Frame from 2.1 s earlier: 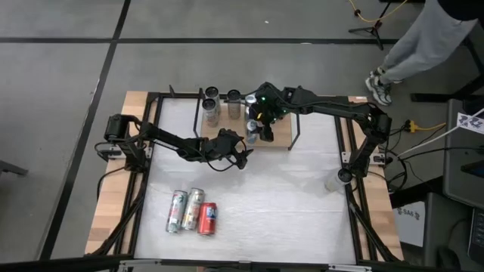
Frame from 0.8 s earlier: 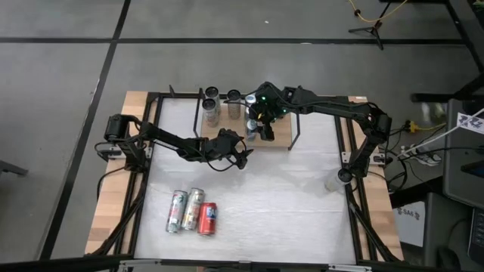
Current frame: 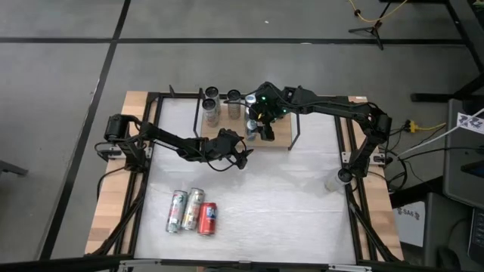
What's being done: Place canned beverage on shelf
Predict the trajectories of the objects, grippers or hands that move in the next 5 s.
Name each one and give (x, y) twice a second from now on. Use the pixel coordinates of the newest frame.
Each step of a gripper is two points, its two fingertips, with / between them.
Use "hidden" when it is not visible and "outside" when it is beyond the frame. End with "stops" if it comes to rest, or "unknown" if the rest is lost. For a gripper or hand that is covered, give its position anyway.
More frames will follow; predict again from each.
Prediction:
robot's left gripper: (244, 139)/(253, 150) (244, 139)/(253, 150) (244, 139)/(253, 150) (244, 139)/(253, 150) (245, 138)/(253, 149) (253, 138)/(260, 151) (256, 140)/(260, 157) (246, 133)/(251, 149) stops
robot's right gripper: (251, 131)/(250, 120) (252, 133)/(250, 117) (252, 132)/(251, 116) (255, 130)/(254, 114) (267, 132)/(265, 114) (283, 150)/(282, 132) (290, 160)/(290, 143) (307, 169)/(308, 152) (320, 185)/(320, 166) (332, 182)/(334, 163) (343, 187)/(347, 169)

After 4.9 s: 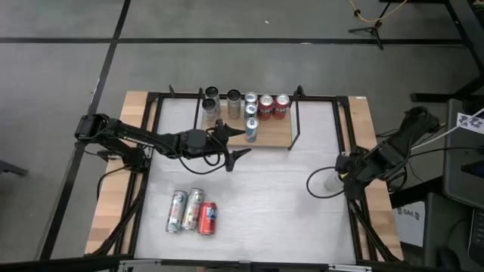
silver can with black lid: (338, 180) (338, 180) (337, 181) (337, 181) (337, 181) (322, 182) (297, 173) (285, 166) (281, 165) stops
robot's left gripper: (246, 132)/(251, 149) (246, 132)/(251, 149) (246, 132)/(251, 148) (246, 132)/(251, 148) (246, 132)/(251, 148) (246, 132)/(251, 148) (246, 132)/(251, 148) (247, 133)/(252, 149) (257, 146)/(262, 162) (258, 149)/(263, 164) (261, 148)/(265, 164)
robot's right gripper: (343, 187)/(346, 170) (343, 186)/(347, 169) (337, 187)/(341, 170) (338, 188)/(342, 171) (338, 186)/(341, 174) (319, 186)/(328, 178) (298, 171)/(309, 166) (288, 159)/(298, 156) (284, 158)/(294, 156) stops

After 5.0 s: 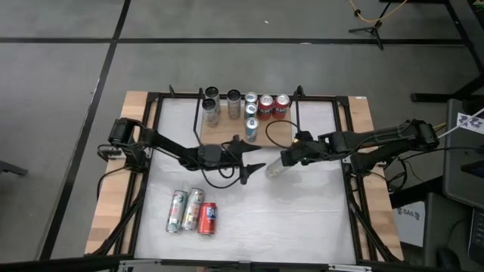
silver can with black lid: (279, 167) (278, 169) (278, 169) (275, 167) (273, 166) (273, 166) (273, 166) (273, 165) (274, 165) (274, 164) (273, 156)
robot's left gripper: (261, 148)/(265, 164) (273, 152)/(277, 168) (274, 160)/(277, 176) (274, 160)/(277, 175) (274, 160)/(277, 175) (275, 159)/(278, 174) (275, 161)/(277, 172) (275, 161)/(277, 172) (275, 161)/(277, 172) (275, 160)/(277, 171) (276, 153)/(279, 164)
robot's right gripper: (283, 159)/(293, 157) (281, 161)/(291, 161) (281, 161)/(291, 161) (275, 160)/(285, 161) (274, 160)/(283, 161) (273, 160)/(283, 161) (273, 160)/(283, 161) (273, 160)/(283, 162) (273, 160)/(284, 162) (272, 157)/(286, 158) (280, 143)/(290, 136)

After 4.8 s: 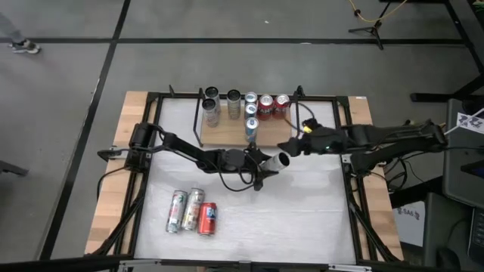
silver can with black lid: (275, 164) (270, 144) (237, 127) (231, 133) (233, 135) (235, 130) (236, 131) (239, 136) (241, 144) stops
robot's left gripper: (275, 159)/(278, 170) (274, 139)/(277, 151) (241, 118)/(246, 130) (223, 131)/(228, 140) (233, 129)/(241, 137) (233, 123)/(241, 130) (235, 126)/(243, 134) (239, 130)/(245, 139) (243, 137)/(248, 147) stops
robot's right gripper: (277, 145)/(288, 143) (281, 142)/(288, 127) (282, 143)/(285, 124) (280, 143)/(284, 124) (274, 146)/(279, 127) (264, 148)/(269, 127) (251, 123)/(259, 107) (250, 131)/(250, 112) (252, 138)/(247, 118) (242, 142)/(240, 123) (248, 143)/(246, 124)

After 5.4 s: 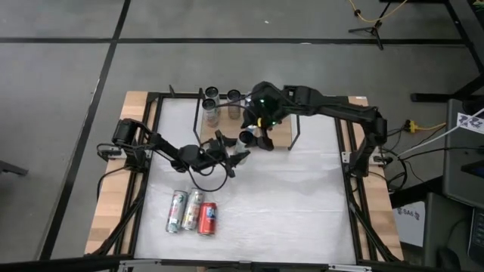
silver can with black lid: (243, 147) (243, 148) (243, 150) (243, 151) (242, 151) (240, 151) (238, 151) (238, 151) (238, 146) (236, 135) (233, 124)
robot's left gripper: (245, 140)/(249, 150) (245, 141)/(249, 151) (246, 142)/(250, 153) (247, 143)/(250, 155) (246, 142)/(250, 155) (246, 142)/(251, 157) (245, 152)/(250, 165) (242, 156)/(248, 170) (238, 158)/(244, 171) stops
robot's right gripper: (245, 147)/(242, 129) (247, 151)/(243, 133) (248, 156)/(243, 137) (247, 153)/(244, 140) (247, 153)/(243, 140) (245, 152)/(241, 139) (241, 150)/(238, 136) (241, 148)/(238, 136) (243, 146)/(241, 134) (239, 135)/(238, 122) (237, 125)/(236, 112)

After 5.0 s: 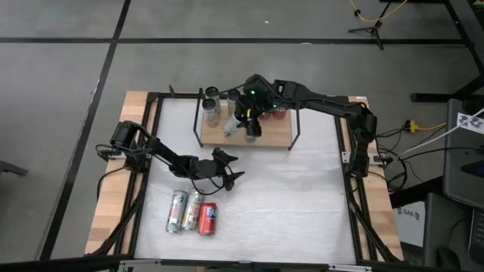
robot's left gripper: (238, 159)/(245, 172) (240, 161)/(245, 174) (241, 161)/(246, 173) (233, 146)/(238, 155) (225, 131)/(230, 136) (226, 132)/(230, 137) (226, 132)/(230, 137) (226, 132)/(230, 137) (226, 133)/(230, 137) (226, 132)/(230, 137) (226, 141)/(229, 146)
robot's right gripper: (237, 125)/(236, 112) (236, 126)/(235, 114) (236, 128)/(235, 116) (236, 128)/(235, 116) (235, 129)/(235, 115) (231, 127)/(231, 112) (232, 123)/(232, 109) (232, 119)/(233, 104) (229, 117)/(231, 103) (227, 121)/(227, 105) (229, 139)/(227, 125)

